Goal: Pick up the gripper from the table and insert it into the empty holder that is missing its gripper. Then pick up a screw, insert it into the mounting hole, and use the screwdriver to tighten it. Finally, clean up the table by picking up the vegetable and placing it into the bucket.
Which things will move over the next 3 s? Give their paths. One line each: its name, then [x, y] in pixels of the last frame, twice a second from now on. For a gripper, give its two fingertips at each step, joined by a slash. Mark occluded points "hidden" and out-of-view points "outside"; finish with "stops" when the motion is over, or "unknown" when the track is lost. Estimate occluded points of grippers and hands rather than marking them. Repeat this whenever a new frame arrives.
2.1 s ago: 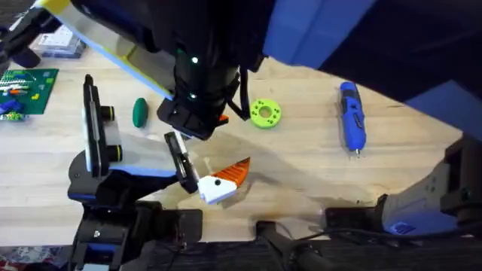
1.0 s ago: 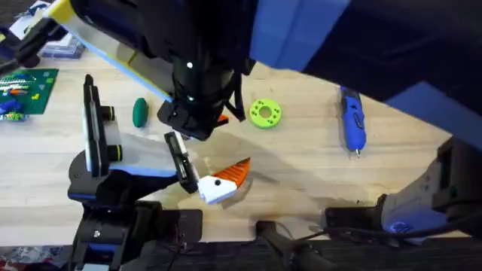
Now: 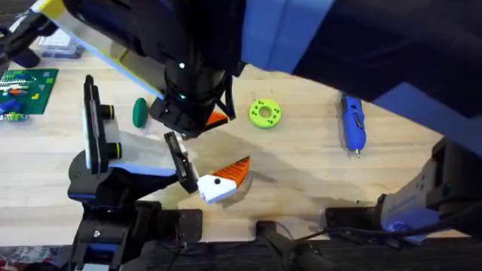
right gripper: [194, 129]/[202, 117] [195, 130]/[203, 119] [196, 131]/[204, 120] [196, 133]/[205, 119] [195, 135]/[208, 117] [190, 143]/[217, 106] [188, 145]/[221, 101]

